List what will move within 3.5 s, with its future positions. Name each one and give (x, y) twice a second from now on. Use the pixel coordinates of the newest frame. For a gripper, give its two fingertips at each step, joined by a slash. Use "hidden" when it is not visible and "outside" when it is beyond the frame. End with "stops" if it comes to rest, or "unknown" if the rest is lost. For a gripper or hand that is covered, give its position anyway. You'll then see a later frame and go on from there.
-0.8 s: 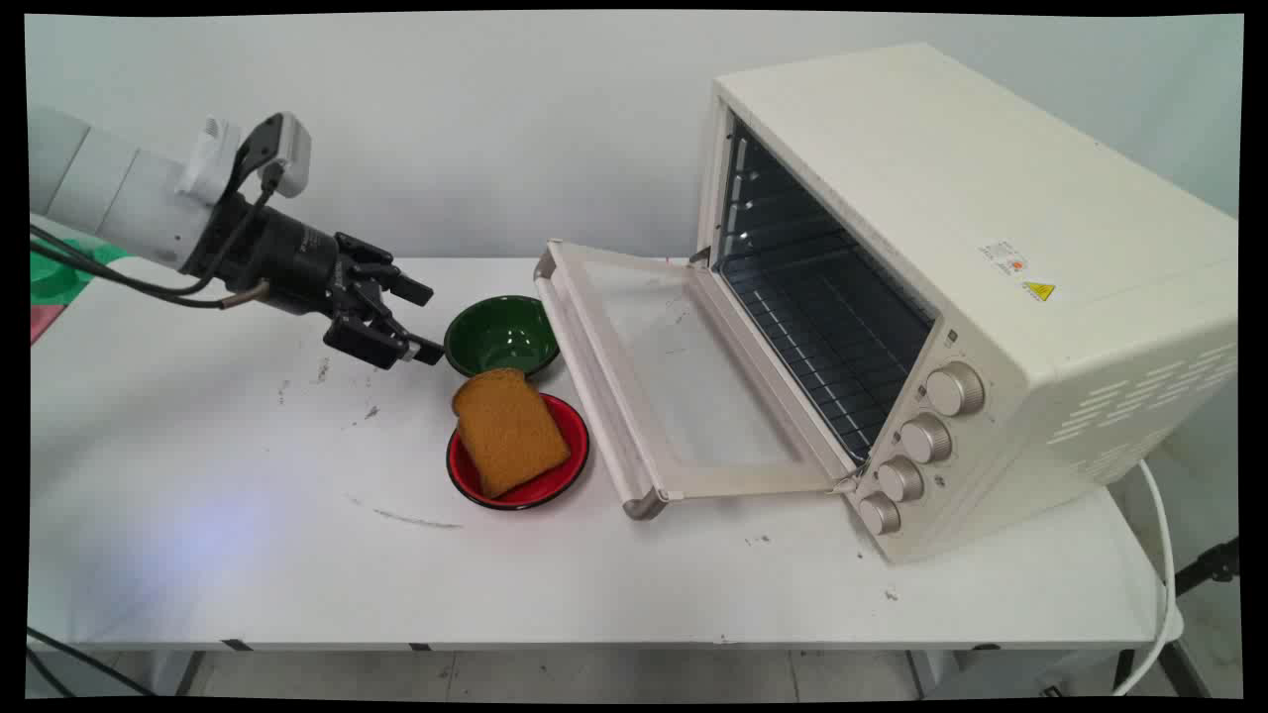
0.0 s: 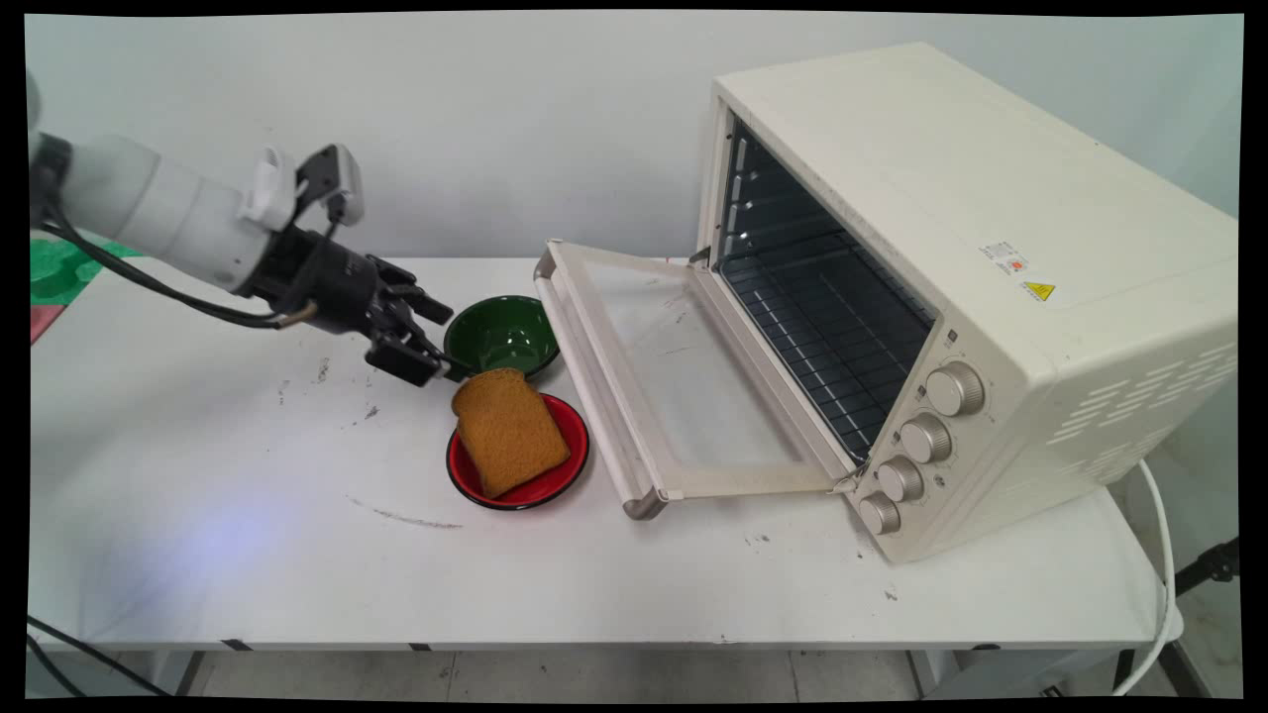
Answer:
glass oven door: (684, 378) (684, 378) (684, 378) (684, 378) (686, 373) (695, 360) (717, 334) (731, 317)
black robot gripper: (464, 374)/(452, 315) (504, 382)/(489, 333) (543, 378)/(539, 362) (561, 375)/(559, 364) (577, 364)/(575, 354) (597, 340)/(595, 330) (630, 292)/(628, 282) (652, 259)/(650, 250)

